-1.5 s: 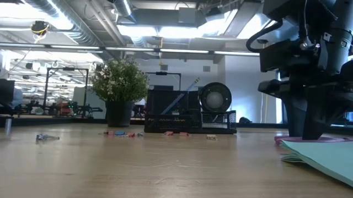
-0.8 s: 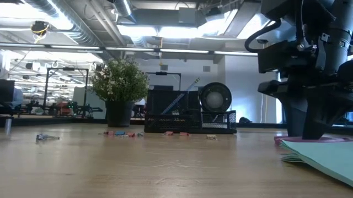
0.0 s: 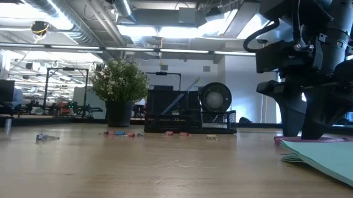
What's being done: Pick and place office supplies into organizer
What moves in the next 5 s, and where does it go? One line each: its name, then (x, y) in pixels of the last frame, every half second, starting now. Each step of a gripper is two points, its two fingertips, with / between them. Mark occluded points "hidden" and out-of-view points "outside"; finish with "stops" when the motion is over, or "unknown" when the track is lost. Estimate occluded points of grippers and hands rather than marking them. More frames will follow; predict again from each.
pink scissors: (319, 140) (303, 113) (287, 87) (271, 61) (240, 7) hidden hidden hidden hidden hidden hidden
robot's left gripper: outside outside outside outside (175, 8)/(179, 2) outside outside outside outside outside outside
robot's right gripper: (308, 159)/(292, 153) (303, 157)/(293, 153) (296, 144)/(288, 142) (250, 60)/(246, 62) outside outside outside outside outside outside outside

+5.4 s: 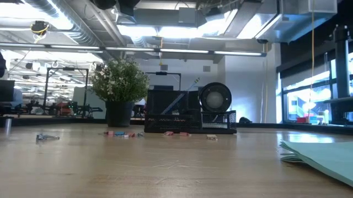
pink scissors: hidden hidden (191, 7) (188, 23) (186, 40) (185, 52) (187, 71) (187, 77) (187, 80) (187, 84) (183, 84)
robot's left gripper: outside outside (194, 4)/(193, 2) (190, 42)/(190, 41) (186, 52)/(186, 51) (185, 59)/(185, 57) (188, 80)/(189, 79) (187, 84)/(188, 83) stops
robot's right gripper: outside outside outside (218, 13)/(219, 26) (226, 20)/(228, 32) stops

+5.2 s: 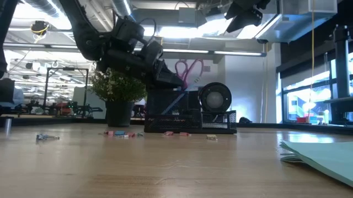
robot's left gripper: (183, 84)/(184, 82) (178, 87)/(179, 85) (170, 82)/(172, 78) (155, 74)/(156, 71) (164, 31)/(162, 23) outside outside (255, 18)/(261, 10) (311, 27)/(312, 26) (351, 82)/(351, 82) outside
robot's right gripper: (226, 20)/(227, 32) (226, 20)/(227, 31) (226, 20)/(227, 32) (226, 20)/(227, 31) (226, 21)/(227, 31) (232, 24)/(232, 36) (243, 29)/(239, 46) (265, 31)/(259, 52) (272, 45)/(269, 64) (296, 71)/(292, 87) (278, 62)/(276, 83)

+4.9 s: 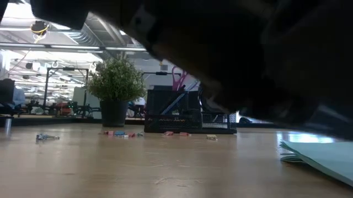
robot's left gripper: outside (352, 176)/(352, 176) (336, 174)/(337, 174) (330, 172)/(330, 172) (326, 171)/(326, 171) (321, 167)/(321, 167) (311, 167)/(311, 167) (309, 166)/(309, 167) (314, 172)/(314, 172) (335, 192)/(336, 193) (323, 180)/(324, 180)
robot's right gripper: (278, 61)/(276, 83) (279, 61)/(278, 83) (315, 46)/(310, 77) (320, 73)/(311, 99) (332, 116)/(310, 138) outside/(336, 161) outside outside outside outside outside

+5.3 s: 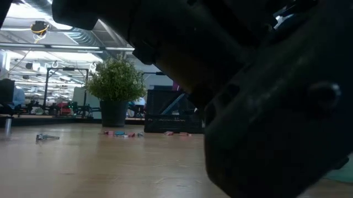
mint green sticky note pad: (334, 155) (334, 150) (334, 145) (334, 143) (329, 156) (324, 164) (320, 165) (316, 166) (315, 165) (316, 164) (319, 160)
robot's left gripper: (316, 174)/(316, 174) (300, 158)/(300, 158) (300, 168)/(301, 168) (297, 164)/(297, 164) (315, 140)/(315, 140) outside (334, 153)/(334, 153) (315, 135)/(315, 135) outside (300, 158)/(300, 158) (310, 154)/(310, 154)

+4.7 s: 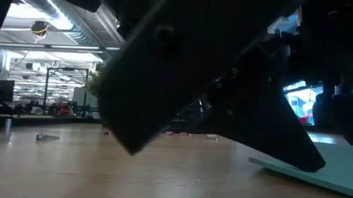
mint green sticky note pad: (317, 166) (320, 156) (317, 152) (315, 147) (310, 133) (304, 117) (279, 73) (234, 57) (220, 80) (209, 89) (209, 101)
robot's left gripper: (303, 163)/(303, 164) (306, 150)/(306, 151) (297, 142)/(297, 142) (288, 134)/(288, 134) (274, 135)/(274, 135) (250, 78)/(250, 78) outside outside (172, 23)/(172, 23) (155, 30)/(155, 30) (151, 34)/(151, 34)
robot's right gripper: outside outside (348, 138)/(348, 164) (351, 145)/(351, 162) (335, 154)/(335, 157) (337, 144)/(337, 144) (285, 68)/(285, 69) (240, 54)/(240, 54) (225, 76)/(225, 76) (213, 83)/(213, 83) (222, 102)/(222, 102)

